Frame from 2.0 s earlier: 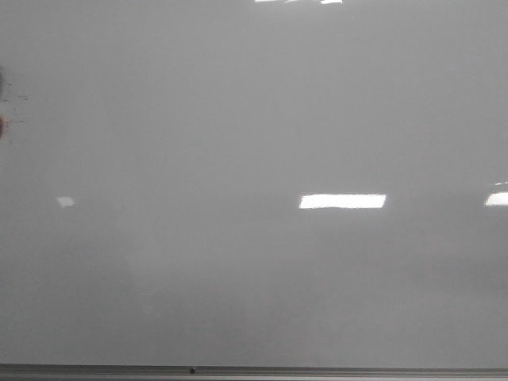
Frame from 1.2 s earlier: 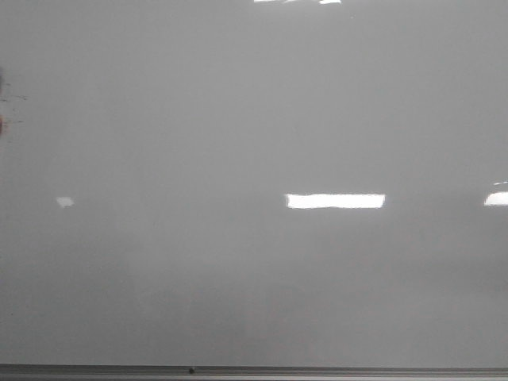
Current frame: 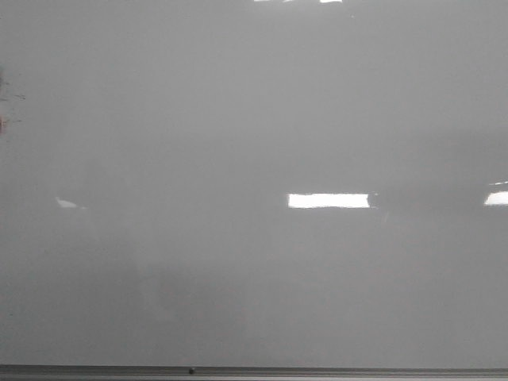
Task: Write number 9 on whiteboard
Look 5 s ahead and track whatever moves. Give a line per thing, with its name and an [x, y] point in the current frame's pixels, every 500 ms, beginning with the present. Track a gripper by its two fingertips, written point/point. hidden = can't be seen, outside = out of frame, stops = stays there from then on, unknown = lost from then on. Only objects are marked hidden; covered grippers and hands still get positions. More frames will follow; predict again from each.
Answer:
black whiteboard marker with red magnet: hidden hidden hidden hidden hidden hidden hidden hidden [46, 19] [76, 11] [91, 14]
left gripper: outside outside outside outside [6, 157]/[0, 158] [3, 138]/[0, 141] [3, 138]/[0, 141] outside [41, 59]/[52, 38] [59, 78]/[62, 49] [75, 92]/[73, 62]

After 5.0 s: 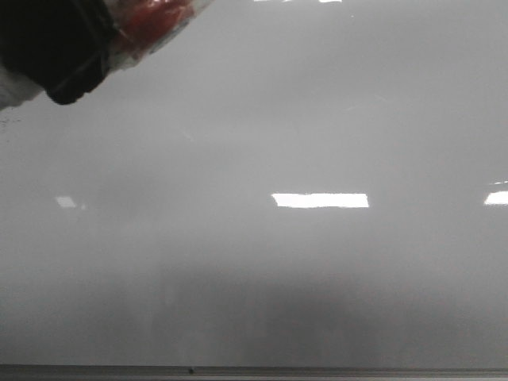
black whiteboard marker with red magnet: [91, 14] [91, 14] [170, 33] [278, 51] [344, 34] [349, 45] [335, 88] [336, 76] [356, 94] [333, 146] [279, 75]
left gripper: [75, 92]/[73, 62] [75, 92]/[73, 62] [103, 79]/[63, 64] [127, 67]/[58, 65] [105, 72]/[79, 80] [99, 73]/[83, 83] [99, 73]/[83, 83] [99, 73]/[83, 83] [99, 73]/[83, 83] [99, 73]/[83, 83] [132, 52]/[118, 63]
right gripper: outside outside outside [333, 35]/[310, 9] [364, 29]/[356, 9] [357, 42]/[357, 27] [341, 84]/[341, 69] [342, 70]/[341, 55] [361, 88]/[357, 72] [339, 144]/[331, 127] outside

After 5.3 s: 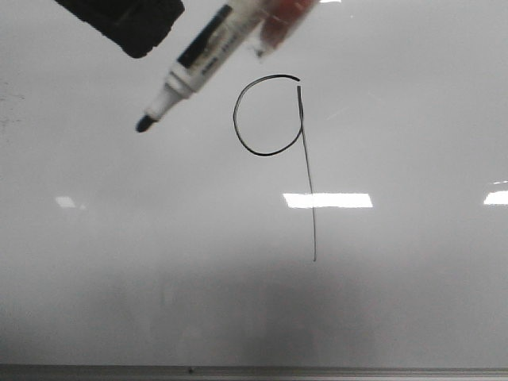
black whiteboard marker with red magnet: [246, 14] [133, 7] [132, 13] [80, 33] [21, 77] [9, 109] [13, 124] stops
left gripper: [159, 36]/[146, 46] [138, 46]/[118, 15] [133, 54]/[124, 28] [73, 67]/[73, 55] [25, 71]/[20, 102] [27, 79]/[17, 131] [35, 82]/[29, 134] [27, 57]/[33, 110] outside outside outside

